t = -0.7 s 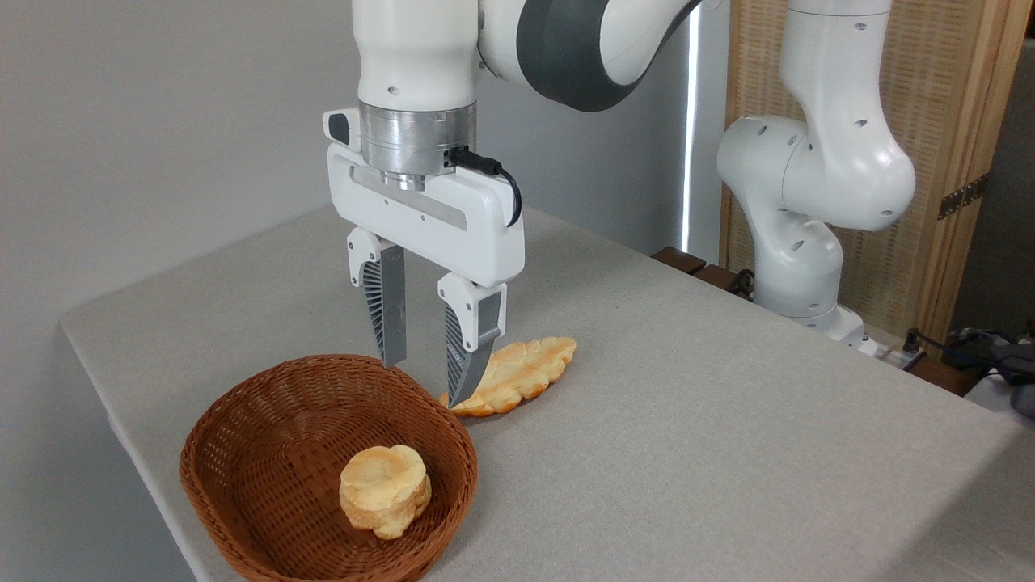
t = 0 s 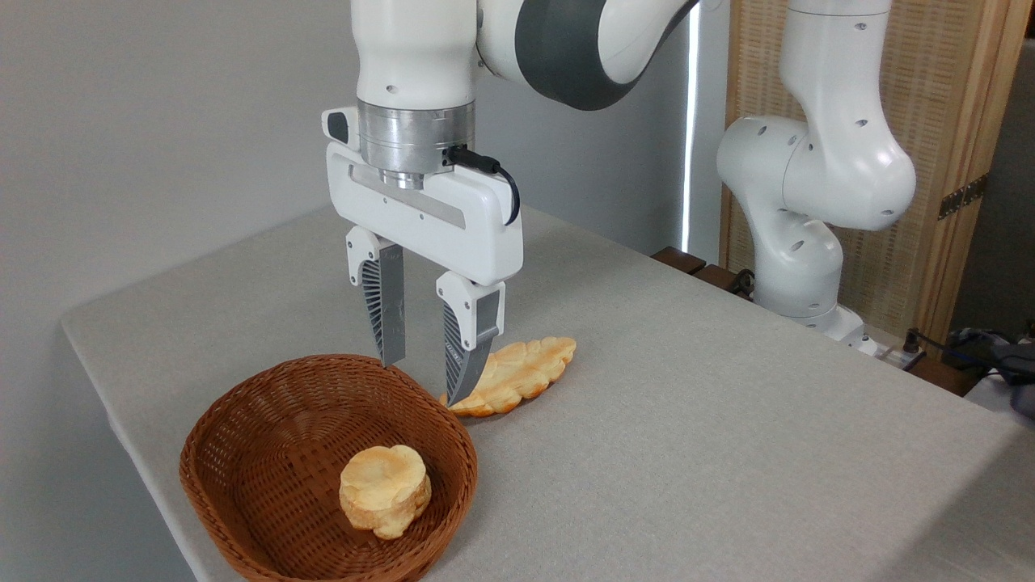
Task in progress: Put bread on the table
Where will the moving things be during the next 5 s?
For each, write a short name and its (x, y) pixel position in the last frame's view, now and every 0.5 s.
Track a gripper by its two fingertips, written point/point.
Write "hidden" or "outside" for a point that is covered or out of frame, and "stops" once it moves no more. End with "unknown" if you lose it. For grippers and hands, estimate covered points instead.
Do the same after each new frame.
round golden bread roll: (385, 490) (385, 490) (385, 490) (385, 490) (384, 490) (383, 489) (382, 488) (385, 468) (393, 422) (401, 377) (463, 331)
robot gripper: (390, 365)/(453, 404) (370, 380)/(423, 423) (356, 415)/(400, 465) (351, 453)/(384, 506) (353, 474)/(379, 525) (353, 476)/(375, 523) (355, 479)/(371, 515) (358, 463)/(374, 493) (362, 420)/(388, 447) (367, 377)/(401, 401) (435, 333)/(463, 354)

